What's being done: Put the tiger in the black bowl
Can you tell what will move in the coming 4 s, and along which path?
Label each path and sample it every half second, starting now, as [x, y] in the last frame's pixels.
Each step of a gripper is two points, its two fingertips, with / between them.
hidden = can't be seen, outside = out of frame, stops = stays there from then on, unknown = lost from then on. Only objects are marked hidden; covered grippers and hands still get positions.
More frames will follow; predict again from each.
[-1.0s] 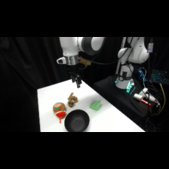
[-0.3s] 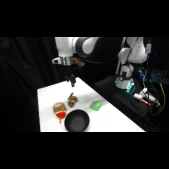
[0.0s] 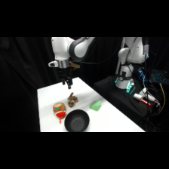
brown striped toy tiger: [72, 100] [72, 100] [72, 100] [72, 100] [70, 100] [69, 94] [69, 91] [73, 101] [75, 115]
gripper: [64, 84]/[70, 88] [65, 92]/[73, 95] [66, 96]/[74, 98] [67, 100]/[75, 101] [67, 101]/[71, 101] [68, 94]/[69, 94] [68, 91]/[69, 91] [71, 101]/[73, 101] [74, 114]/[76, 114]

